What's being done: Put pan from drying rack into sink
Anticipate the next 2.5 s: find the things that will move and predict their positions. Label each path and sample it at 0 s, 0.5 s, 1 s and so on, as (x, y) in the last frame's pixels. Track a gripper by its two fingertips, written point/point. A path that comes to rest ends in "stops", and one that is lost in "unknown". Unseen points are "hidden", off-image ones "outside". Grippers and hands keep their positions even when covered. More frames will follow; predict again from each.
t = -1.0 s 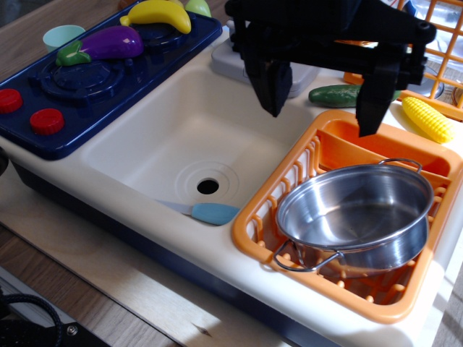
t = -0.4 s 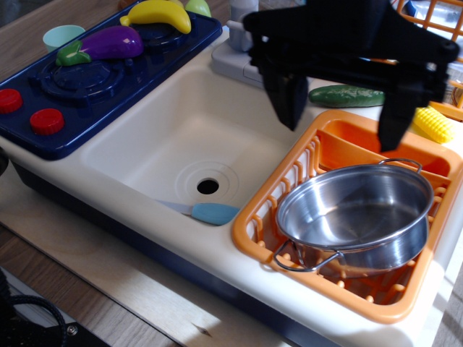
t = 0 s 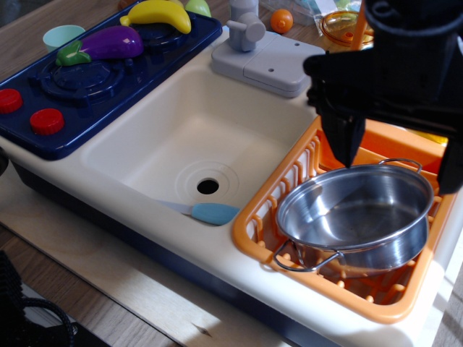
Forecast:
silver metal pan: (354, 218) (354, 218) (353, 212) (350, 197) (279, 142) (208, 90)
black robot gripper: (348, 167)/(446, 194) (363, 219)/(456, 250) (371, 235)/(442, 257) (405, 223)/(436, 233) (337, 169)/(355, 176) (263, 116)/(275, 124)

